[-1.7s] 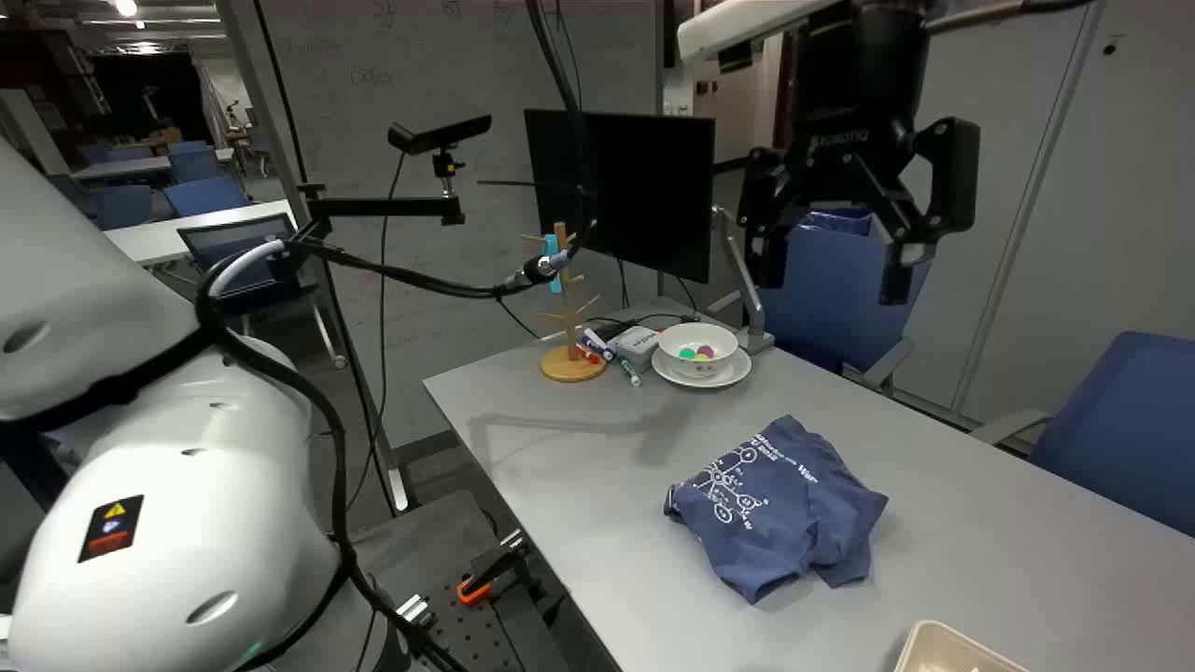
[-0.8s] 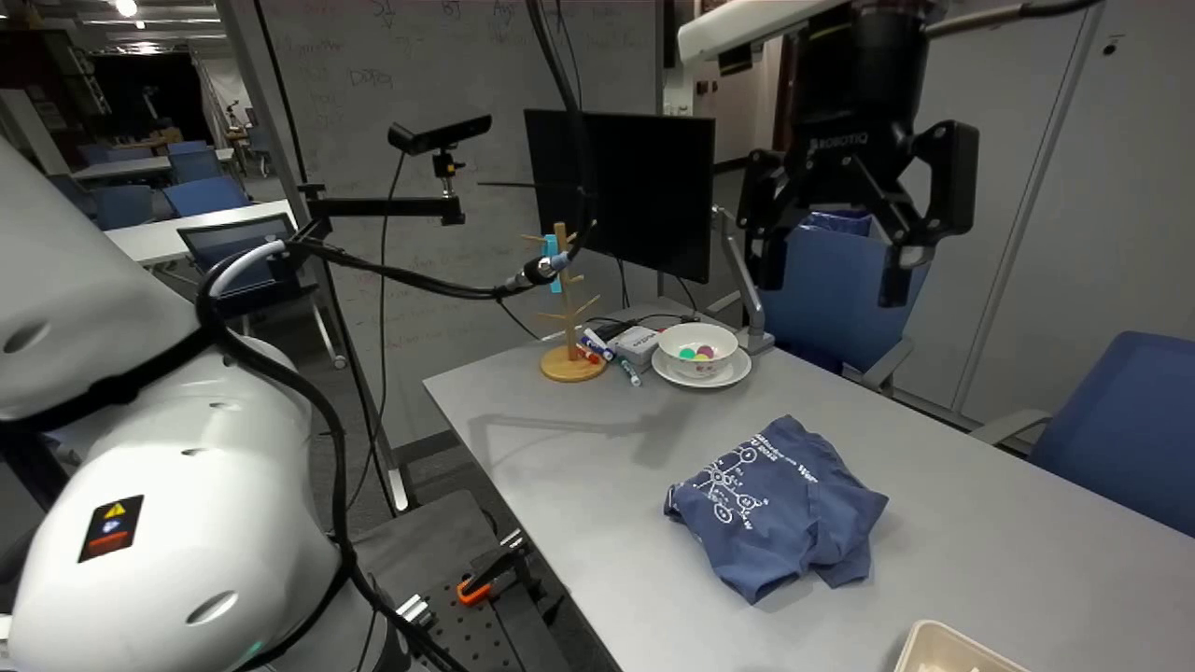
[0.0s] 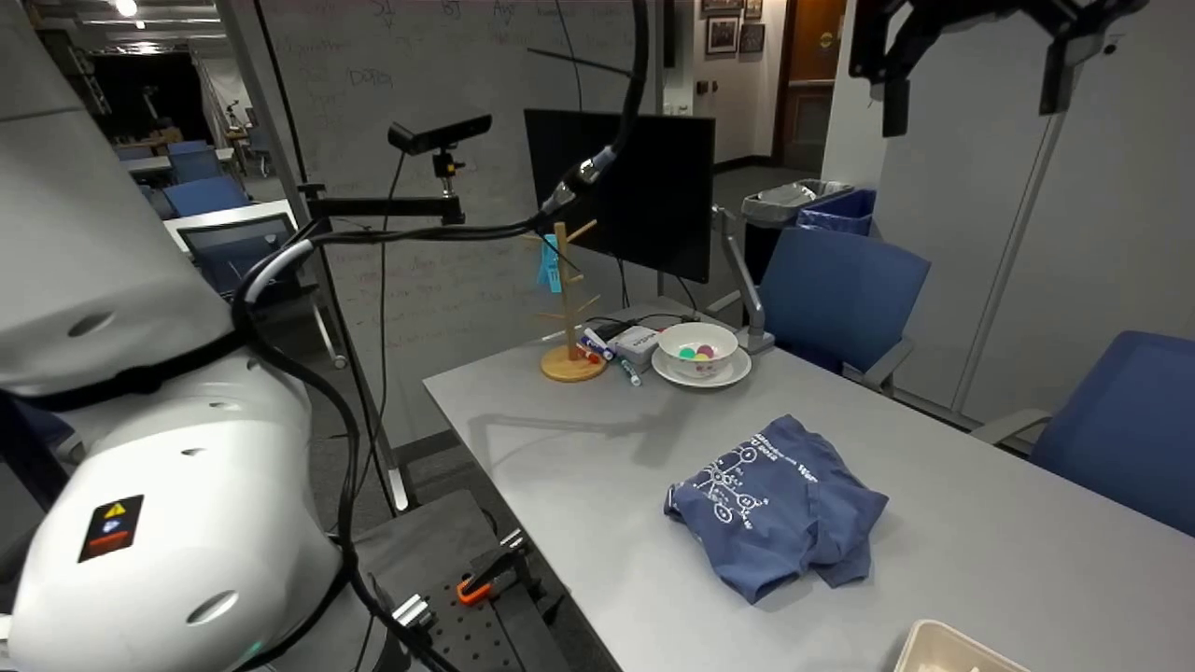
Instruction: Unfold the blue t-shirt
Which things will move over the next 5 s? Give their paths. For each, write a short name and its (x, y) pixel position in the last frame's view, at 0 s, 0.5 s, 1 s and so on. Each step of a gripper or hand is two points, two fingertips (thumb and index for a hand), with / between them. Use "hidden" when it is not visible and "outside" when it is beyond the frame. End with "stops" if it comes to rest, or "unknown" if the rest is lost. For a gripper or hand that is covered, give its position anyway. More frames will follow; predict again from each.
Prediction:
gripper: (1066, 108)/(912, 135) (1060, 127)/(911, 149) (897, 316)/(812, 307) (856, 385)/(778, 367) (853, 413)/(777, 392) (814, 491)/(747, 460) (790, 526)/(726, 491) (800, 518)/(737, 485) (843, 462)/(776, 437) (837, 459)/(771, 433) (833, 450)/(775, 429)

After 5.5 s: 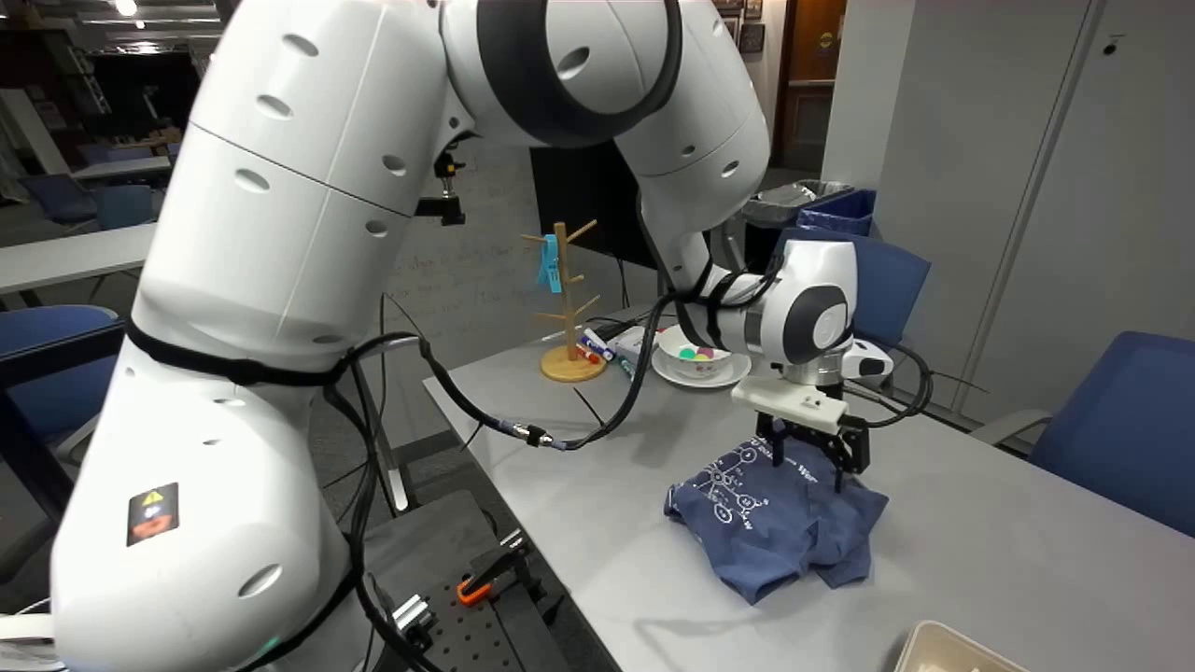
blue t-shirt: (777, 508) (777, 508) (777, 508) (777, 508) (777, 508) (777, 507) (774, 502) (764, 486) (754, 470) (729, 460) (721, 464)
operator's hand: outside outside outside outside outside outside outside outside (4, 215)/(13, 233) (27, 222)/(16, 236) (43, 249)/(24, 270)
gripper: (839, 489)/(781, 466) (851, 523)/(792, 497) (864, 544)/(801, 515) (850, 541)/(800, 519) (831, 536)/(819, 530) (829, 528)/(828, 528) (817, 476)/(815, 476) (744, 381)/(743, 381) (659, 331)/(659, 331) (612, 316)/(611, 316) (608, 327)/(587, 323)

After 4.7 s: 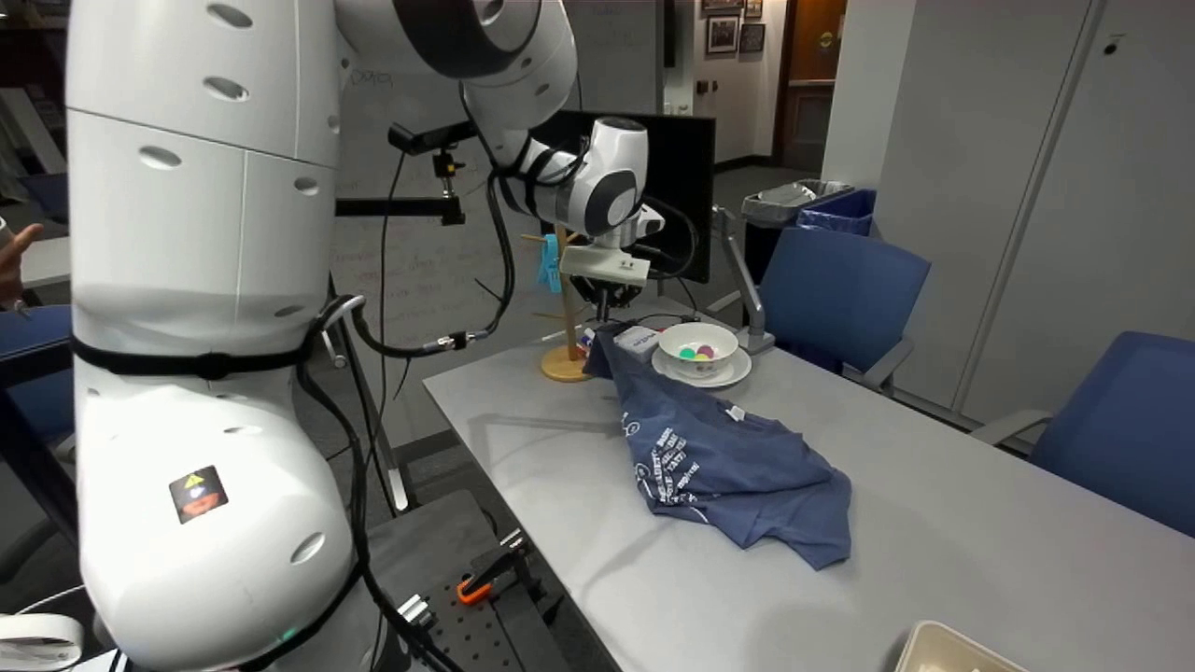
operator's hand: (39, 226)/(9, 237) (47, 261)/(32, 286) (80, 319)/(66, 317) (82, 379)/(74, 394) (76, 386)/(71, 413) (72, 393)/(67, 423) (69, 401)/(63, 433) (72, 399)/(64, 432) (74, 398)/(65, 431) (77, 396)/(65, 429) outside
gripper: (607, 319)/(603, 318) (618, 330)/(588, 325) (680, 359)/(635, 355) (722, 387)/(677, 381) (732, 428)/(691, 421) (721, 450)/(703, 446) (717, 456)/(716, 456) (730, 457)/(717, 454) (737, 449)/(700, 440) (726, 461)/(701, 455) (716, 458)/(712, 457)

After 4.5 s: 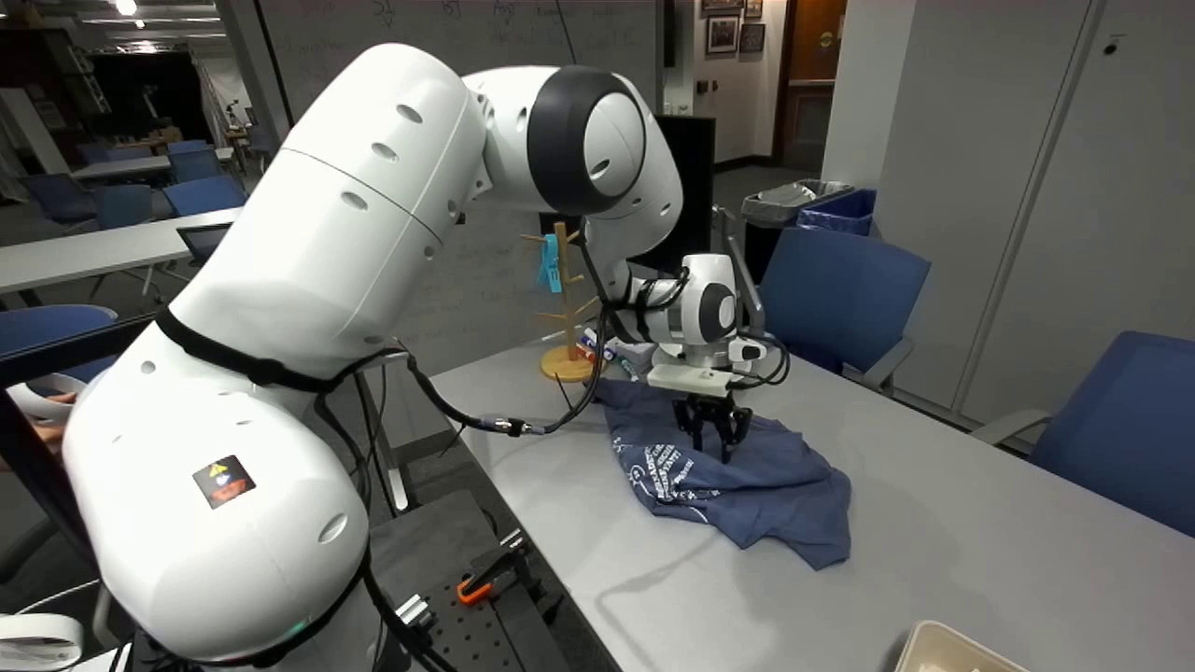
blue t-shirt: (721, 467) (724, 469) (727, 470) (728, 473) (699, 483) (671, 493) (650, 500) stops
operator's hand: (77, 396)/(65, 429) outside outside outside outside outside outside (23, 357)/(11, 371) (64, 391)/(41, 407) (71, 412)/(63, 433) (64, 444)/(64, 468)
gripper: (727, 461)/(700, 454) (716, 458)/(712, 457) (721, 452)/(717, 451) (725, 451)/(720, 450) (652, 452)/(648, 451) (553, 441)/(544, 435) (575, 438)/(541, 416) (635, 417)/(591, 397) (659, 447)/(616, 430) (691, 457)/(650, 441) (709, 468)/(669, 449)

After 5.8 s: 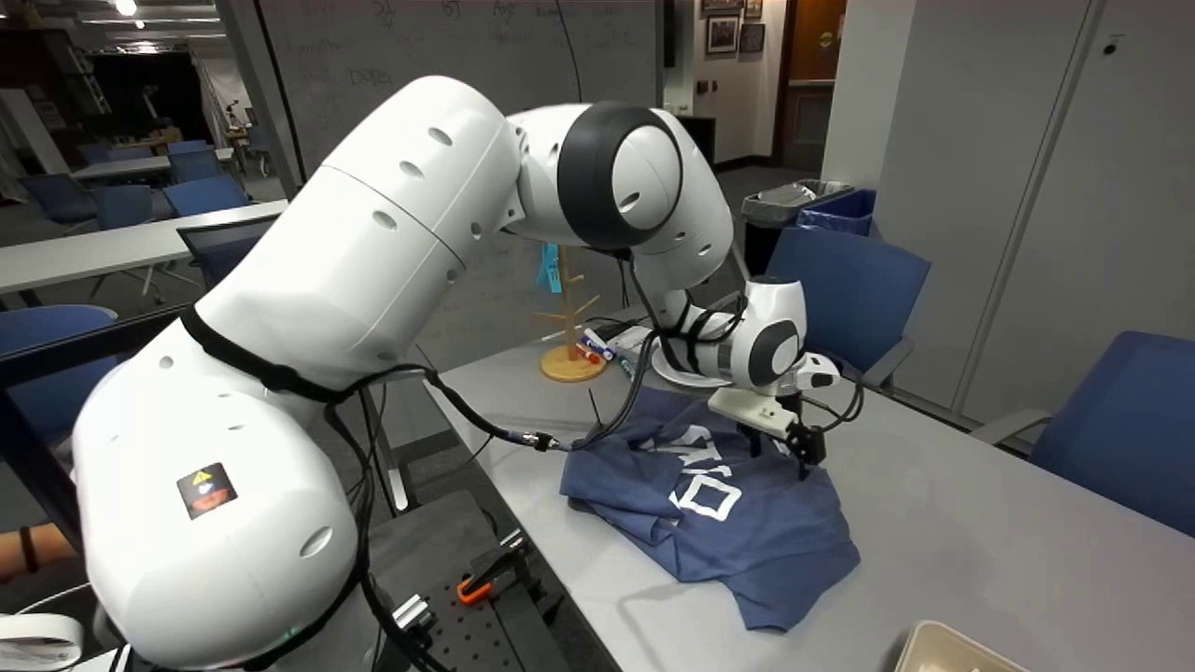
blue t-shirt: (717, 502) (726, 502) (728, 502) (728, 502) (728, 502) (734, 499) (762, 493) (781, 490) (795, 489) (809, 487) (812, 487)
operator's hand: outside outside outside outside (19, 584)/(6, 597) (26, 553)/(42, 583) outside outside outside outside outside
gripper: (801, 476)/(757, 456) (826, 467)/(781, 448) (817, 459)/(771, 438) (766, 501)/(729, 468) (771, 523)/(742, 483) (785, 534)/(758, 493) (821, 514)/(785, 480) (873, 503)/(827, 479) (895, 485)/(847, 468) (875, 453)/(827, 435) (807, 452)/(762, 427)

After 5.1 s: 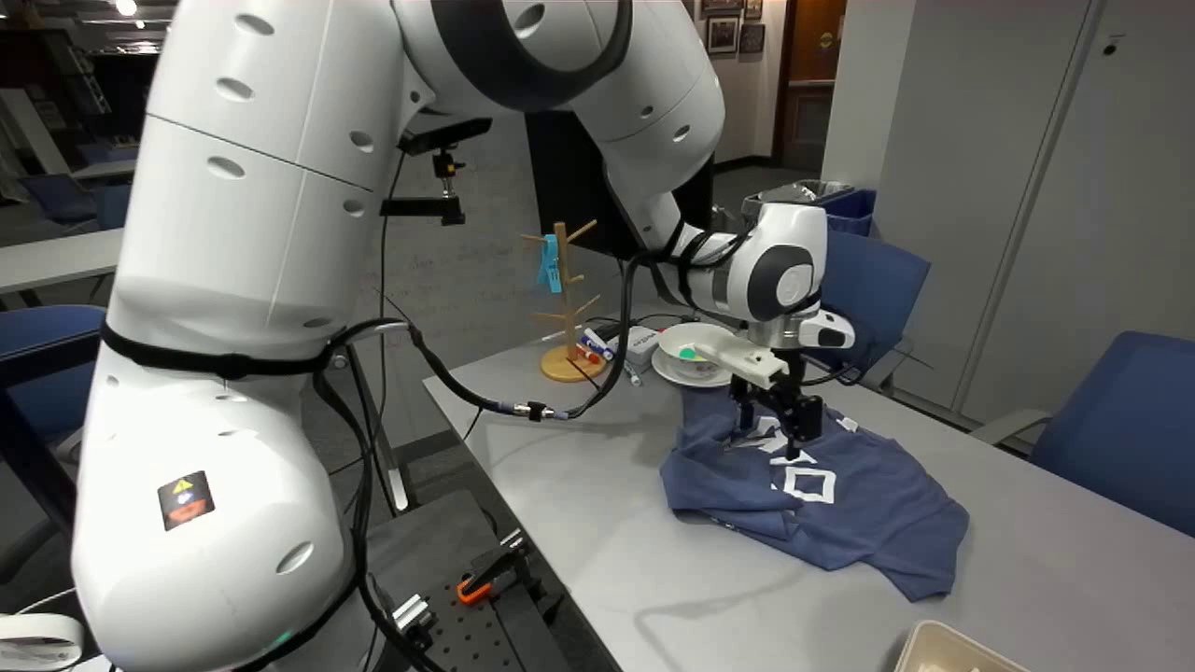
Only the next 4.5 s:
blue t-shirt: (812, 487) (812, 487) (812, 487) (812, 487) (812, 487) (812, 487) (812, 487) (790, 484) (757, 483) (745, 489)
gripper: (794, 457)/(750, 430) (757, 478)/(718, 444) (780, 498)/(741, 462) (791, 505)/(758, 475) (793, 510)/(772, 491) (784, 493)/(783, 492) (747, 458)/(746, 457) (626, 413)/(624, 413) (538, 392)/(537, 391) (540, 397)/(514, 385)

